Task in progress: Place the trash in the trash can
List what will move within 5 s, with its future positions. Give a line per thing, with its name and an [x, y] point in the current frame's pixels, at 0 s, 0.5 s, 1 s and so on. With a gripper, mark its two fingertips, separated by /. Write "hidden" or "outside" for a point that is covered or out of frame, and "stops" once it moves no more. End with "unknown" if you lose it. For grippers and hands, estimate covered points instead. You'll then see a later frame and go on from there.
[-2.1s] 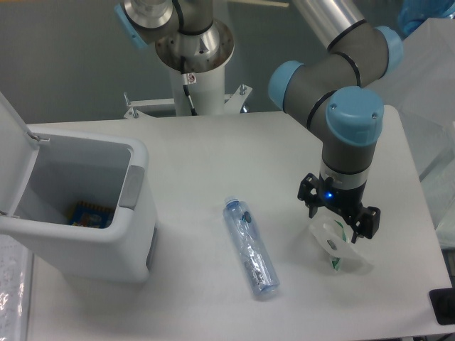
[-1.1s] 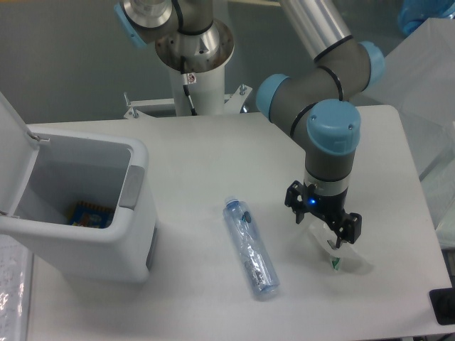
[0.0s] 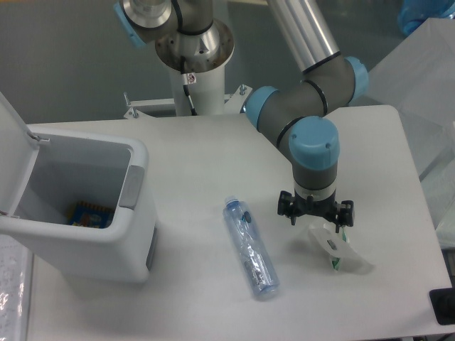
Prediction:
white and green plastic wrapper: [339, 248] [339, 248] [335, 256] [330, 267] [311, 267] [284, 265] [202, 235] [105, 190] [76, 189] [77, 205] [77, 207]
gripper: [335, 228]/[295, 222] [339, 229]/[298, 224] [337, 233]/[313, 233] [329, 242]/[328, 242] [328, 246]/[328, 246] [307, 242]/[307, 242] [216, 202]/[216, 202] [110, 142]/[110, 142] [106, 152]/[59, 128] [180, 180]/[127, 163] [265, 242]/[212, 233]

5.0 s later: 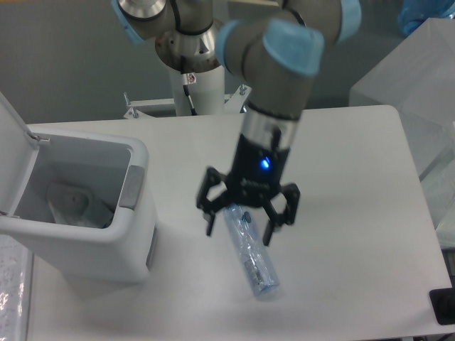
clear plastic bottle: [251, 248] [251, 248] [251, 248] [251, 248] [251, 248] [251, 248] [255, 249] [260, 249] [259, 253] [256, 262] [249, 278]
gripper: [265, 242]/[212, 233] [295, 267]/[248, 266] [301, 275]/[256, 276] [299, 280]/[256, 284] [288, 277]/[246, 279] [284, 270]/[243, 271] [281, 274]/[241, 276] [279, 274]/[251, 275] [269, 275]/[254, 276] [268, 286]/[253, 287] [268, 300]/[249, 301]

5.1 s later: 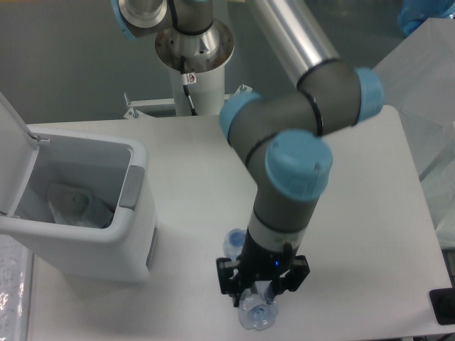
clear plastic bottle: [248, 280] [202, 266] [143, 226] [71, 179] [62, 169] [78, 192] [105, 197] stops
gripper: [266, 301]/[247, 302] [210, 283]/[186, 277] [151, 249]/[122, 234] [75, 192]/[46, 175] [70, 179]/[42, 159] [89, 191]/[36, 152] [134, 193]/[78, 159] [279, 207]/[224, 186] [342, 222]/[290, 209] [357, 223]/[310, 207] [351, 211]/[313, 189]

